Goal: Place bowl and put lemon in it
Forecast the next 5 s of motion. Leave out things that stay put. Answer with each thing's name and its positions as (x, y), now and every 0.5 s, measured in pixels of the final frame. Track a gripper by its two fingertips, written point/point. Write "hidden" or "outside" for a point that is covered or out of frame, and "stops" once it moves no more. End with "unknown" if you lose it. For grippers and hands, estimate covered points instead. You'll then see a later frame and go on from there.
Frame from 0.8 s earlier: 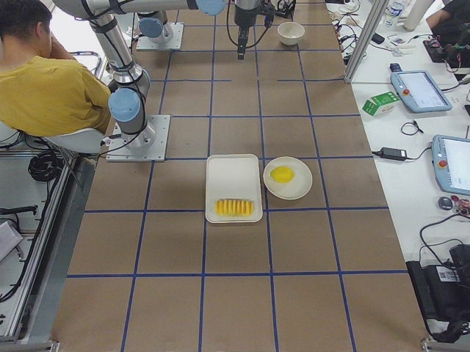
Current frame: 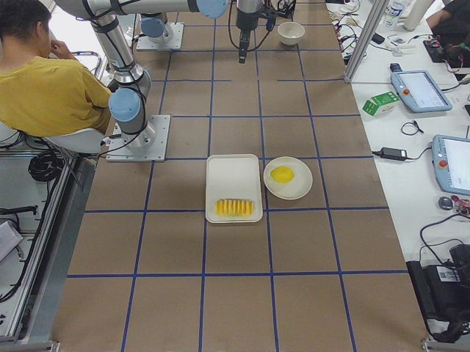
white bowl: (291, 33) (291, 33) (291, 33) (291, 33) (291, 33) (291, 34) (288, 40) (283, 46) (277, 55) (266, 68) (265, 70)
yellow lemon: (282, 175) (282, 175) (282, 175) (282, 175) (282, 175) (282, 175) (279, 162) (276, 145) (273, 125) (274, 98) (270, 86)
left gripper: (242, 63)/(242, 59) (259, 103)/(260, 98) (272, 132)/(273, 126) (281, 154)/(282, 147) (289, 173)/(289, 166) (288, 179)/(288, 171) (285, 168)/(285, 160) (280, 151)/(281, 143) (277, 131)/(278, 124) (277, 103)/(278, 97) (272, 91)/(273, 84)
right gripper: outside outside outside outside (288, 31)/(289, 27) (287, 30)/(288, 27) (283, 35)/(284, 32) (278, 42)/(279, 39) (272, 50)/(272, 47) (261, 64)/(262, 61) outside

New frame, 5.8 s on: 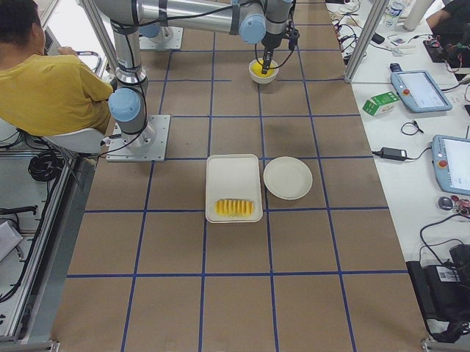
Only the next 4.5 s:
left gripper: (264, 73)/(265, 67) (264, 67)/(265, 61) (263, 68)/(264, 63) (262, 71)/(262, 65) (260, 73)/(261, 68) (262, 74)/(262, 69) (264, 75)/(264, 69) (258, 71)/(258, 65) (251, 67)/(252, 61) (248, 65)/(249, 59)

